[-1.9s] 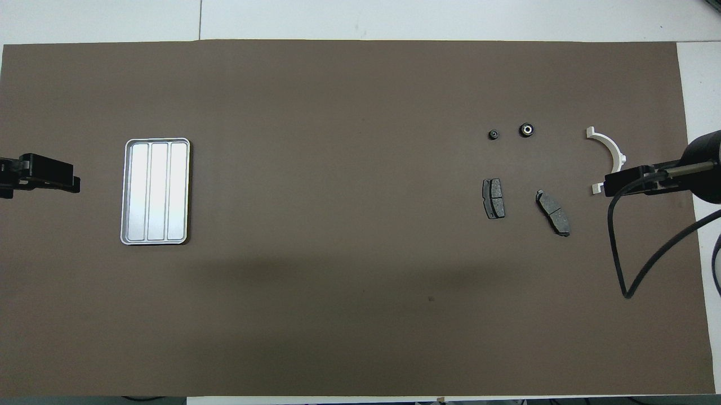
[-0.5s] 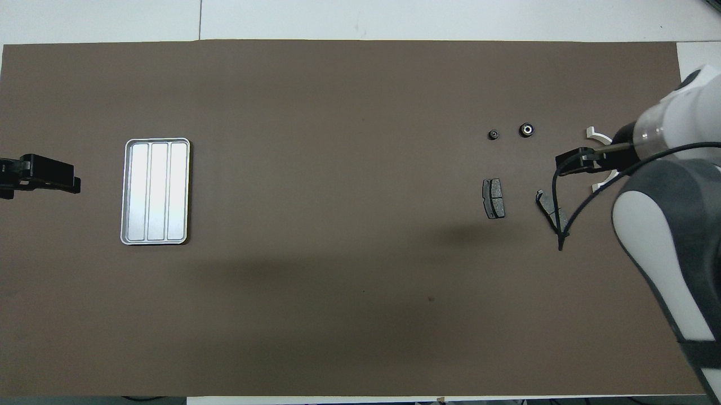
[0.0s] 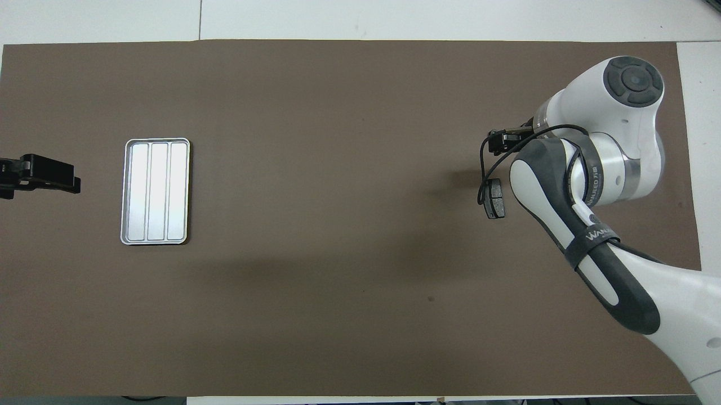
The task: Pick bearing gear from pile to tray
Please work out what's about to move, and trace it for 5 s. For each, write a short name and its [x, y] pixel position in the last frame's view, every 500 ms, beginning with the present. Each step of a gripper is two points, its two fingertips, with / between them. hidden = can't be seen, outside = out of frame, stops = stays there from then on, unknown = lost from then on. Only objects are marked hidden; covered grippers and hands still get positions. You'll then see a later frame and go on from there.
robot's left gripper: [72, 185]/[8, 191] [72, 185]/[9, 191] [72, 185]/[9, 191] [72, 185]/[9, 191] [72, 185]/[9, 191] [71, 186]/[7, 192] [71, 187]/[7, 193] [74, 197]/[12, 204] [85, 193]/[26, 200] [92, 195]/[34, 201] [95, 195]/[38, 202]
robot's right gripper: [539, 150]/[497, 150] [519, 141]/[481, 139] [514, 141]/[477, 138] [504, 138]/[486, 136] [500, 135]/[491, 135] [508, 135]/[498, 135] [401, 180]/[389, 176] [336, 214]/[326, 209] [335, 211]/[326, 206] [339, 215]/[330, 211] [359, 215]/[332, 199]

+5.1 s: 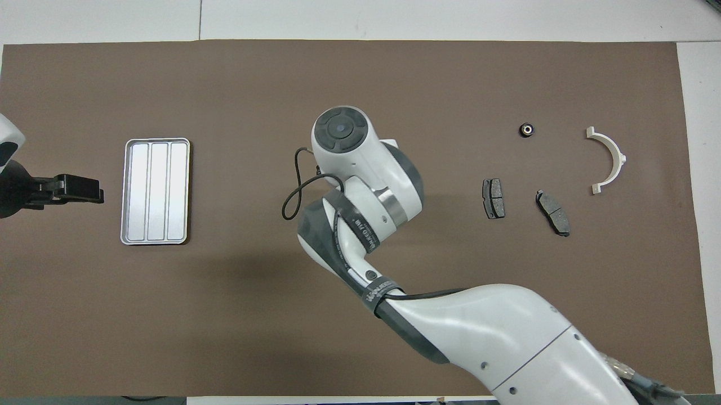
robot's left gripper: [96, 195]/[39, 202] [246, 196]/[192, 208] [319, 178]/[275, 188] [342, 187]/[302, 197] [344, 200]/[309, 209] [347, 209]/[313, 217] [353, 212]/[318, 220] [349, 208]/[314, 216] [346, 208]/[317, 215] [333, 202]/[323, 204] [205, 154]/[193, 156]
robot's right gripper: [369, 203]/[338, 184] [492, 129]/[446, 120] [565, 120]/[521, 121] [551, 132]/[512, 134] [547, 130]/[510, 132] [537, 129]/[514, 129] [533, 128]/[519, 128] [549, 129]/[534, 130] [603, 130]/[582, 133] [630, 137]/[607, 139] [616, 138]/[593, 140]

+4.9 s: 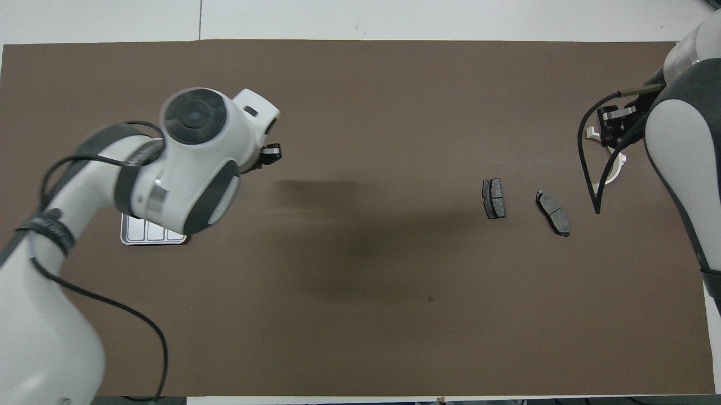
robot's left gripper: [250, 161]/[239, 163] [108, 164]/[96, 163] [142, 206]/[131, 206] [148, 214]/[138, 214] [157, 210]/[147, 210] [160, 211]/[150, 211] [151, 192]/[110, 191] [294, 189]/[247, 196] [343, 219]/[301, 226] [346, 210]/[307, 216] [347, 205]/[308, 211]
robot's right gripper: [628, 137]/[605, 140] [512, 165]/[489, 163] [388, 207]/[369, 201] [367, 217]/[352, 211] [343, 223]/[330, 217] [344, 221]/[327, 213] [383, 189]/[347, 169] [468, 146]/[425, 132] [513, 136]/[469, 130] [533, 130]/[488, 128] [579, 129]/[530, 132]

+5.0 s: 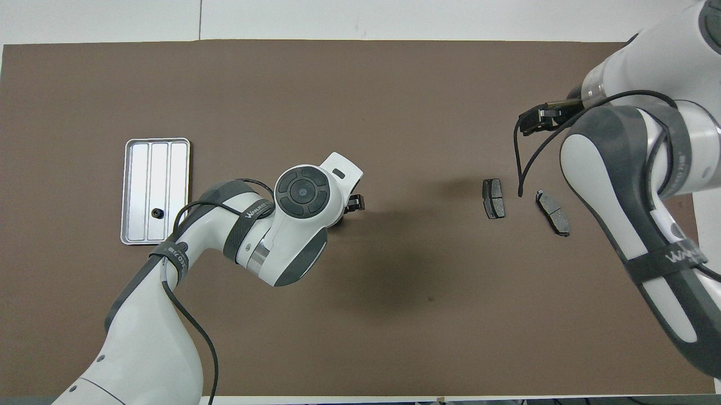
larger black bearing gear with silver centre: hidden hidden hidden hidden [143, 171] [126, 167] [135, 164] [152, 165] [158, 166] stops
robot's left gripper: [347, 205]/[308, 211] [349, 207]/[311, 213] [347, 212]/[311, 217] [337, 210]/[323, 212] [223, 168]/[206, 169] [96, 162]/[79, 160] [145, 159]/[130, 158] [160, 159]/[146, 158] [166, 164]/[146, 163] [140, 151]/[95, 150] [33, 124]/outside
robot's right gripper: [574, 127]/[526, 130] [637, 158]/[578, 164] [654, 189]/[591, 195] [654, 191]/[591, 197] [660, 186]/[596, 192] [663, 185]/[598, 191] [663, 185]/[599, 191] [666, 185]/[602, 190] [677, 184]/[612, 188] stops

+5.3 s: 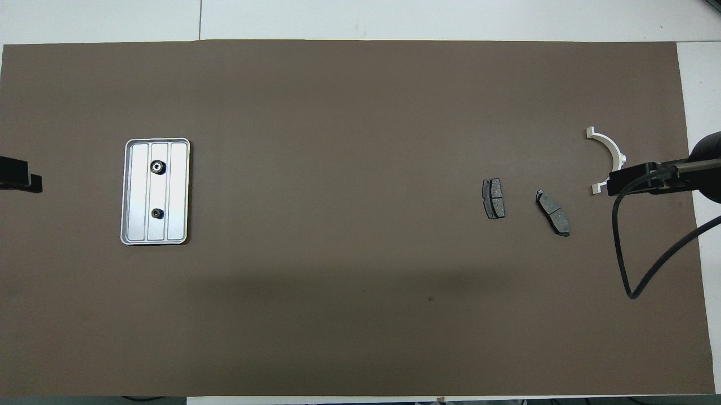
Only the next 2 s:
robot's left gripper: [33, 189]/outside [50, 223]/outside [57, 216]/outside [78, 216]/[15, 222] [76, 214]/[13, 221]

